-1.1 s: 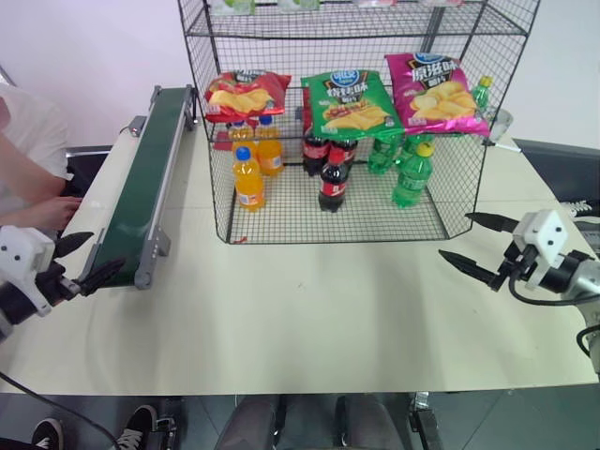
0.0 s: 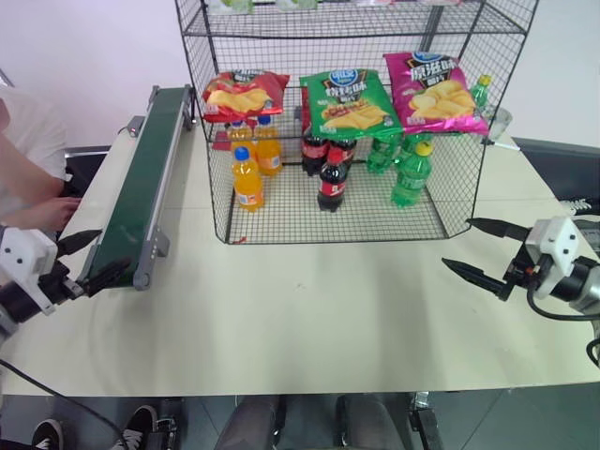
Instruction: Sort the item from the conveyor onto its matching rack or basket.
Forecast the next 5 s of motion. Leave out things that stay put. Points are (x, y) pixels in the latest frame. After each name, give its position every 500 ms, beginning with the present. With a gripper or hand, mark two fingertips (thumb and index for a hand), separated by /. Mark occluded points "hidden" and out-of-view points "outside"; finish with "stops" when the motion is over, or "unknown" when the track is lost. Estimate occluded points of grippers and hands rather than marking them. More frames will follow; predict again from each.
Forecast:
red chip bag: (247, 95) (246, 93) (223, 79) (97, 51) (122, 78) (146, 105) (157, 130) (148, 156) (138, 187) (128, 218) (121, 239)
left gripper: (102, 231)/(132, 260) (102, 235)/(132, 266) (107, 235)/(137, 264) (110, 234)/(140, 260) (90, 247)/(119, 273) (71, 259)/(98, 286) (68, 267)/(92, 293) (83, 266)/(106, 290) (88, 264)/(113, 286) (95, 262)/(121, 283) (100, 262)/(121, 281)
right gripper: (466, 220)/(442, 259) (457, 229)/(437, 270) (454, 217)/(433, 258) (453, 215)/(431, 254) (422, 232)/(407, 277) (392, 249)/(384, 300) (371, 255)/(366, 307) (366, 245)/(360, 295) stops
hand on the right: (78, 199)/(81, 206) (67, 102)/(88, 114) (195, 72)/(201, 92) (34, 14)/(75, 35) (42, 67)/(72, 84) (50, 121)/(70, 133) (73, 178)/(78, 190) (80, 198)/(84, 206) stops
hand on the left: outside (7, 73)/(14, 66) (25, 79)/(41, 72) (19, 81)/(35, 73) (12, 77)/(24, 69) (6, 73)/(13, 64) (1, 74)/(4, 64) outside outside outside outside

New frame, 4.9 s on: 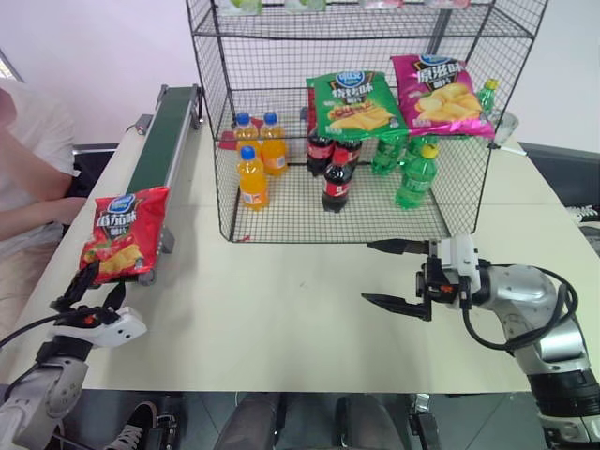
red chip bag: (125, 234) (108, 259) (108, 261) (149, 208) (206, 150) (243, 110) (239, 100) (240, 95) (239, 97) (240, 101) (240, 106)
left gripper: (98, 261)/(124, 281) (104, 265)/(109, 278) (106, 265)/(109, 277) (146, 209)/(148, 220) (201, 150)/(202, 161) (238, 112)/(239, 121) (241, 98)/(244, 108) (240, 90)/(257, 100) (227, 108)/(254, 122) (208, 142)/(241, 156) (188, 176)/(229, 190)
right gripper: (367, 245)/(361, 294) (369, 240)/(362, 288) (372, 237)/(365, 284) (387, 215)/(368, 259) (401, 190)/(371, 229) (401, 173)/(363, 211) (389, 173)/(352, 209) (386, 168)/(349, 205) (392, 174)/(357, 210) (403, 184)/(370, 221) (414, 194)/(383, 233)

